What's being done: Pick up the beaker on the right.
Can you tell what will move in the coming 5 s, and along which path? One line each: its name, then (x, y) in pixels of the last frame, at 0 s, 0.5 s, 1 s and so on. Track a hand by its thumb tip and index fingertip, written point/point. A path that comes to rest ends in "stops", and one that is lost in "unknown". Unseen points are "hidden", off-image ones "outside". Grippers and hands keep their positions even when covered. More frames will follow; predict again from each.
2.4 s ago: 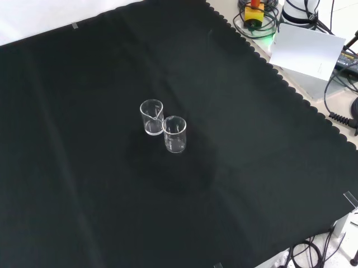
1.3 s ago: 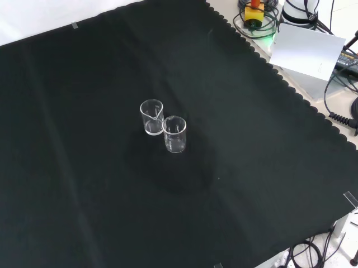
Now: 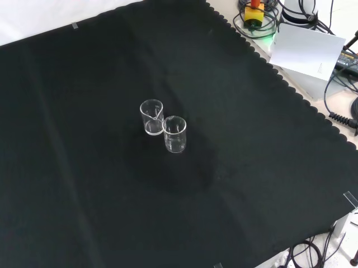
white and black robot hand: outside (163, 39)/(123, 29) (161, 46)/(119, 36) (160, 55)/(114, 47) (158, 66)/(114, 61) (156, 72)/(113, 68) (159, 82)/(117, 82) (162, 91)/(120, 94) (165, 98)/(124, 104) (167, 103)/(128, 110) (166, 106)/(128, 113)

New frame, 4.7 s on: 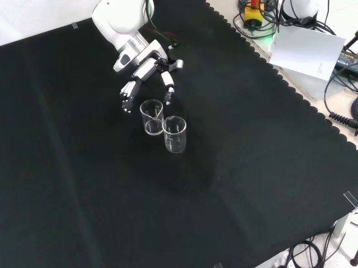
white and black robot hand: (167, 104)/(129, 112) (165, 107)/(127, 114) (167, 109)/(128, 119) (170, 111)/(132, 122) (173, 111)/(135, 121) (169, 110)/(130, 116) (168, 110)/(128, 115) (169, 112)/(131, 117) (169, 113)/(131, 117) (168, 115)/(131, 118) (167, 116)/(131, 119)

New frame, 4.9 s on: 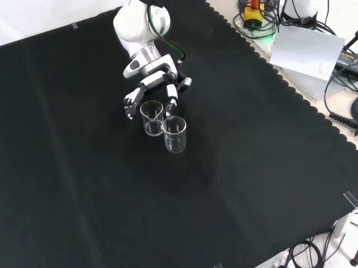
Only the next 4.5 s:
clear glass beaker: (153, 118) (152, 118) (152, 118) (152, 118) (152, 118) (151, 116) (149, 112) (146, 106) (144, 96) (146, 90)
white and black robot hand: (167, 116)/(131, 118) (167, 117)/(131, 120) (167, 117)/(131, 121) (167, 118)/(131, 122) (166, 119)/(131, 123) (165, 117)/(131, 121) (164, 114)/(132, 116) (161, 108)/(130, 109) (160, 98)/(129, 101) (163, 91)/(131, 97)

